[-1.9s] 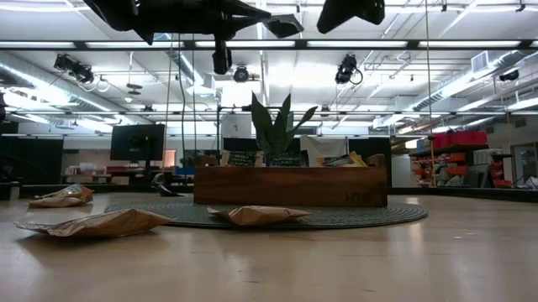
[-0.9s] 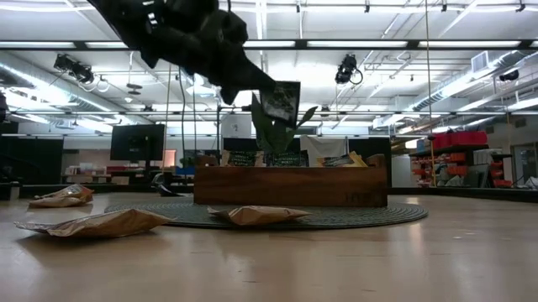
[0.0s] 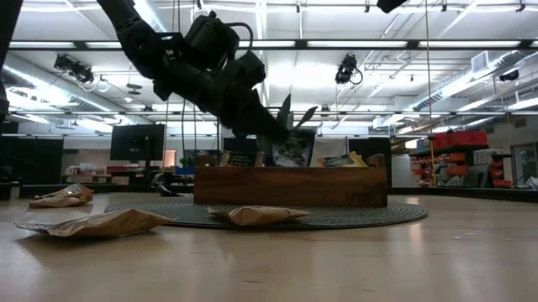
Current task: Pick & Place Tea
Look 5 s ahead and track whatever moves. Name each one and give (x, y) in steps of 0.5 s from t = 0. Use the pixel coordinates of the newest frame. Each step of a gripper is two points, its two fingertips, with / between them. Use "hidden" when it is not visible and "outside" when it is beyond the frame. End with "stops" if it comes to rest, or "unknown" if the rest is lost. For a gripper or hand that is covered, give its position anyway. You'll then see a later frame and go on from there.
dark green tea packet: (293, 154) (288, 169) (291, 169) (291, 176) stops
robot's left gripper: (287, 135)/(287, 135) (283, 147)/(283, 147) (286, 145)/(286, 143) (286, 138)/(290, 129) (285, 59)/(285, 45) outside outside outside outside outside outside
robot's right gripper: (381, 8)/(385, 12) (381, 11)/(385, 14) (379, 10)/(384, 13) (379, 9)/(383, 12) outside (342, 2)/(345, 9) (343, 30)/(343, 31) (329, 106)/(334, 113) (309, 148)/(351, 202) (283, 160)/(321, 211) (278, 159)/(315, 206)

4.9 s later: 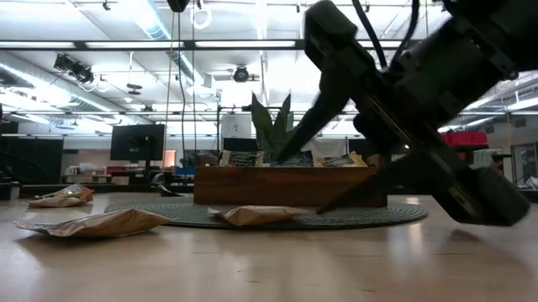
tan printed tea packet: (259, 216) (253, 216) (245, 216) (219, 216) (213, 197) (229, 122) (245, 106) (252, 152) (259, 199) (261, 208) (261, 208)
brown tea packet: (99, 224) (99, 224) (96, 224) (90, 225) stops
robot's right gripper: (283, 163)/(320, 211) (284, 170)/(325, 216) (264, 179)/(304, 228) (237, 191)/(273, 231) (247, 200)/(248, 201) (260, 87)/(260, 87) (287, 1)/(287, 1) outside (290, 2)/(294, 11) (269, 109)/(313, 153) (284, 157)/(320, 198)

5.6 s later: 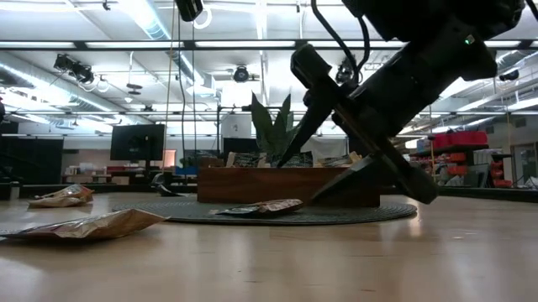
tan printed tea packet: (261, 208) (261, 208) (251, 208) (237, 192) (245, 111) (262, 26) hidden hidden hidden hidden hidden
robot's left gripper: outside outside outside outside outside outside (234, 9)/outside (256, 3)/outside (269, 2)/outside outside outside
robot's right gripper: (281, 168)/(311, 202) (283, 176)/(313, 208) (284, 198)/(297, 211) (278, 179)/(278, 180) (275, 105)/(275, 105) (303, 6)/(303, 6) outside outside outside outside outside

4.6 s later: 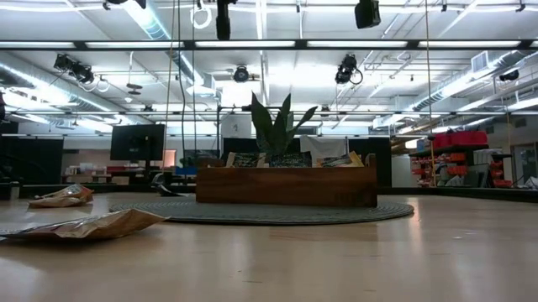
tan printed tea packet: hidden hidden hidden (219, 57) (222, 75) (226, 85) (235, 73) (240, 70) (240, 70) (245, 65) (250, 25)
robot's left gripper: outside outside (234, 19)/(234, 19) (206, 56)/(206, 56) (212, 76)/(212, 76) (215, 77)/(215, 77) (223, 67)/(223, 67) (226, 65)/(226, 65) (226, 66)/(226, 65) (229, 59)/(227, 55) (230, 3)/outside
robot's right gripper: outside outside outside/(354, 15) (368, 34)/(377, 50) (379, 50)/(389, 64) (358, 21)/(363, 37) (306, 33)/(310, 48) (257, 48)/(263, 60) (251, 61)/(253, 66) (259, 70)/(259, 70) (264, 15)/(264, 15)

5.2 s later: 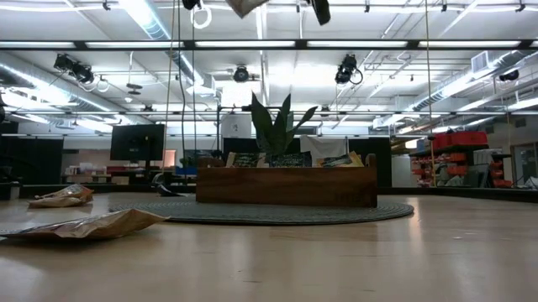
tan printed tea packet: (249, 1) (238, 1) hidden hidden (235, 28) (238, 81) (236, 132) (239, 162) (239, 171) stops
robot's left gripper: outside outside outside outside (224, 21)/(224, 21) (227, 70)/(227, 70) (223, 116)/(223, 116) (229, 153)/(229, 153) (237, 146)/(235, 145) (248, 110)/(248, 103) (253, 64)/(255, 57)
robot's right gripper: outside outside outside outside outside outside outside/(334, 5) outside/(335, 8) outside/(337, 10) (333, 0)/(339, 16) (329, 7)/(334, 22)

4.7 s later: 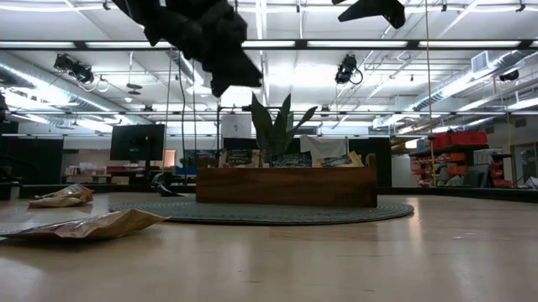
robot's left gripper: (261, 84)/(262, 76) (243, 56)/(245, 49) (223, 63)/(226, 58) (215, 71)/(219, 66) (201, 54)/(204, 49) (160, 51)/(162, 45) (102, 116)/(106, 113) (85, 149)/(92, 147) (78, 170)/(96, 168) (71, 183)/(85, 185) (67, 194)/(79, 197)
robot's right gripper: (332, 4)/(338, 20) (329, 23)/(334, 37) (335, 13)/(336, 29) (346, 20)/(346, 34) (345, 29)/(346, 41) (343, 43)/(347, 54) (344, 49)/(349, 60) (347, 54)/(352, 64) (349, 58)/(355, 68) stops

